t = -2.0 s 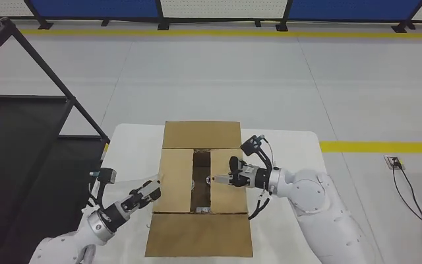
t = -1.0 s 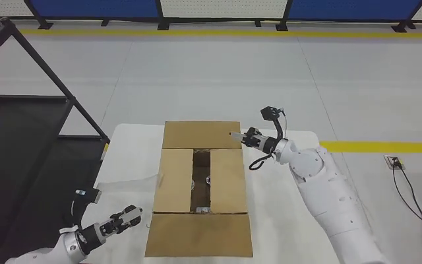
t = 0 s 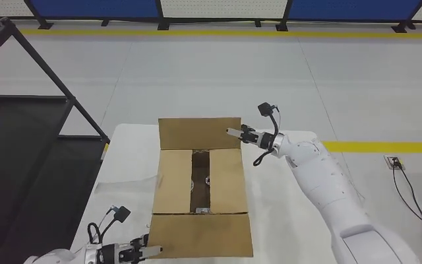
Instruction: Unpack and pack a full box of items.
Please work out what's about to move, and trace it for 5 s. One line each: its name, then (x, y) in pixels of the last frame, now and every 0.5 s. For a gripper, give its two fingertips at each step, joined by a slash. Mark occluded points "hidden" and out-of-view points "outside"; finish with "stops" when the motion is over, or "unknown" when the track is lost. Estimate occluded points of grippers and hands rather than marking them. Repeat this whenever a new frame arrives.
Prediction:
clear tape strip: (129, 185) (129, 185) (129, 185) (129, 185) (129, 185) (129, 185) (129, 185) (129, 185) (127, 183) (124, 178) (121, 173)
robot's left gripper: (154, 242)/(161, 250) (156, 221)/(156, 226) (157, 194)/(163, 195) (158, 181)/(177, 183) (157, 172)/(185, 176) (124, 171)/(139, 163) (112, 187)/(117, 171) (132, 200)/(138, 180) (138, 189)/(133, 165) (125, 175)/(113, 154) (116, 163)/(101, 145)
robot's right gripper: (227, 131)/(239, 131) (230, 133)/(238, 130) (223, 140)/(229, 139) (220, 153)/(227, 158) (214, 162)/(221, 167) (214, 170)/(222, 174) stops

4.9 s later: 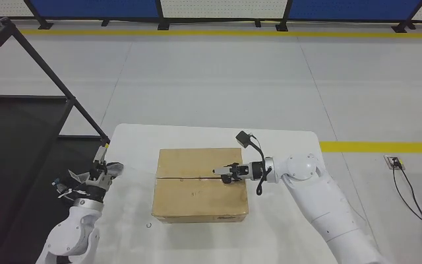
clear tape strip: (121, 174) (121, 170) (121, 174) (121, 185) (123, 193) (125, 196) (116, 196) (105, 185) (110, 179) (139, 162) (160, 165)
robot's left gripper: (117, 165)/(102, 146) (117, 157)/(106, 138) (117, 159)/(113, 140) (120, 184)/(116, 160) (127, 195)/(123, 171) (126, 208)/(126, 182) (119, 200)/(113, 176) (105, 178)/(82, 162) (114, 172)/(87, 156) (143, 156)/(114, 133) (163, 152)/(138, 127)
robot's right gripper: (214, 171)/(223, 175) (214, 170)/(224, 175) (214, 171)/(225, 175) (213, 172)/(225, 176) (212, 172)/(224, 176) (211, 172)/(223, 176) (210, 172)/(222, 176) (207, 176)/(217, 173) (205, 174)/(214, 169) (197, 174)/(211, 155) (183, 188)/(202, 155)

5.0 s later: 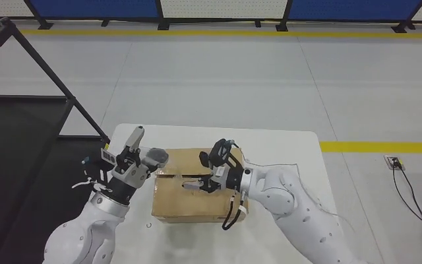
clear tape strip: (160, 165) (167, 156) (177, 145) (177, 147) (178, 176) (178, 175) (178, 174) (178, 174) (177, 175) (178, 176) (179, 179)
robot's left gripper: (163, 152)/(138, 127) (167, 148)/(144, 121) (159, 148)/(136, 122) (139, 165)/(121, 142) (116, 167)/(92, 144) (108, 174)/(84, 152) (103, 191)/(96, 174) (105, 193)/(104, 178) (100, 183)/(132, 188) (109, 184)/(143, 196) (119, 179)/(155, 193)
robot's right gripper: (183, 188)/(202, 155) (186, 172)/(195, 159) (201, 153)/(201, 153) (215, 151)/(215, 150) (223, 183)/(223, 183) (218, 182)/(218, 182) (210, 171)/(210, 171) (210, 174)/(210, 174) (208, 178)/(208, 178) (208, 176)/(208, 176) (205, 182)/(205, 182)

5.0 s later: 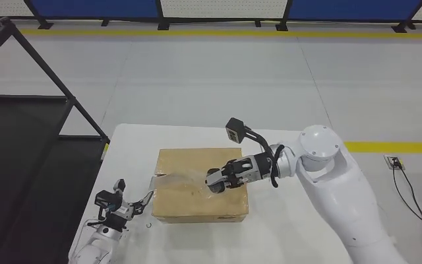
clear tape strip: (179, 179) (177, 180) (173, 190) (170, 187) (171, 199) (180, 197) (189, 196) (197, 194) (184, 173) (182, 148) (181, 137)
robot's left gripper: (119, 179)/(155, 193) (106, 175)/(144, 187) (103, 169)/(143, 180) (94, 169)/(135, 179) (92, 173)/(135, 184) (85, 183)/(128, 194) (99, 183)/(137, 195) (107, 186)/(127, 191) (122, 188)/(132, 194) (152, 199)/(156, 209) (152, 197)/(148, 202)
robot's right gripper: (205, 182)/(205, 182) (204, 183)/(204, 183) (203, 190)/(203, 191) (208, 186)/(208, 186) (212, 208)/(212, 208) (218, 207)/(219, 207) (216, 202)/(216, 202) (201, 178)/(201, 178) (192, 160)/(192, 160) (190, 125)/(190, 125) (192, 124)/(192, 124)

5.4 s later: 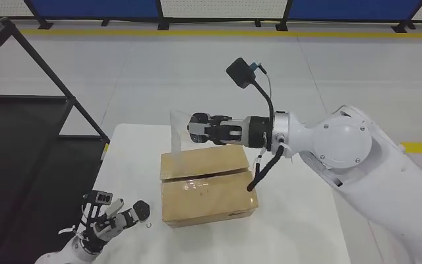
clear tape strip: (177, 137) (180, 144) (173, 153) (176, 156) (178, 159) (182, 152) (190, 154) (195, 160) (197, 165) stops
robot's left gripper: (149, 206)/(119, 200) (155, 203)/(122, 189) (175, 195)/(144, 166) (177, 182)/(167, 171) (151, 164)/(151, 164) (133, 155)/(132, 155) (143, 162)/(143, 162) (145, 168)/(145, 168) (150, 173)/(150, 172) stops
robot's right gripper: (187, 127)/(188, 127) (191, 135)/(191, 135) (183, 144)/(184, 143) (185, 142)/(185, 142) (202, 144)/(202, 144) (218, 149)/(239, 132) (229, 148)/(251, 137) (238, 136)/(258, 132) (239, 133)/(255, 133) (236, 156)/(261, 150) (242, 156)/(244, 156)

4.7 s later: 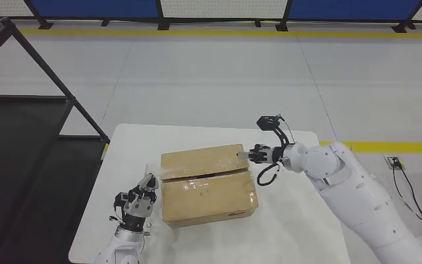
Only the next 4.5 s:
clear tape strip: (197, 165) (194, 164) (193, 162) (193, 170) (195, 173) (198, 177) (196, 180) stops
robot's left gripper: (151, 172)/(151, 172) (149, 172)/(149, 172) (146, 170)/(145, 170) (142, 176)/(142, 176) (147, 179)/(146, 179) (160, 193)/(126, 177) (145, 193)/(100, 177) (142, 197)/(97, 177) (134, 191)/(87, 174) (151, 210)/(133, 195)
robot's right gripper: (236, 155)/(256, 151) (242, 153)/(242, 153) (242, 147)/(242, 147) (242, 160)/(242, 160) (244, 162)/(245, 162) stops

